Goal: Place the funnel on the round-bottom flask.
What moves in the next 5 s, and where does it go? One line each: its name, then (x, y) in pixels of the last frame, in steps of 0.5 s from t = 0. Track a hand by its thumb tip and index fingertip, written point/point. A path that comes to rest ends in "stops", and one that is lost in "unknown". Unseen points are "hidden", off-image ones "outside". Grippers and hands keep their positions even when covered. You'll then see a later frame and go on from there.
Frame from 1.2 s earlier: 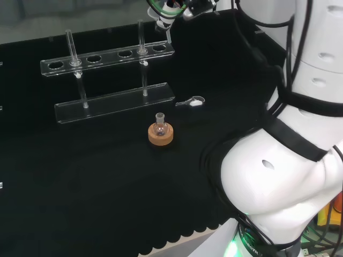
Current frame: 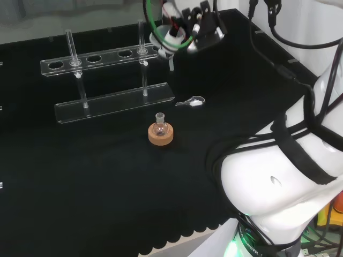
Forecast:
translucent plastic funnel: (168, 46) (161, 64) (159, 74) (159, 80) (159, 85) (159, 89) (159, 92) (159, 94) (159, 97) (159, 99) (161, 100)
five-fingered robot hand: (163, 56)/(170, 48) (156, 75)/(163, 67) (153, 85)/(160, 77) (153, 91)/(160, 83) (154, 96)/(161, 88) (153, 100)/(160, 92) (153, 103)/(160, 95) (153, 105)/(161, 97) (153, 107)/(161, 100) (154, 109)/(161, 102) (156, 111)/(163, 103)

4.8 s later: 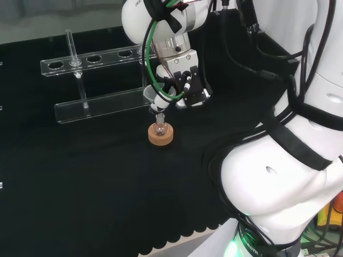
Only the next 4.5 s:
translucent plastic funnel: (160, 100) (163, 102) (164, 102) (165, 102) (166, 104) (162, 107) (158, 107) (160, 107) (158, 109) (156, 109)
five-fingered robot hand: (154, 110)/(161, 102) (158, 112)/(165, 104) (159, 113)/(166, 105) (160, 113)/(167, 105) (160, 114)/(167, 106) (156, 116)/(163, 108) (152, 117)/(159, 109) (153, 117)/(161, 108) (150, 118)/(160, 108) (146, 112)/(160, 100)

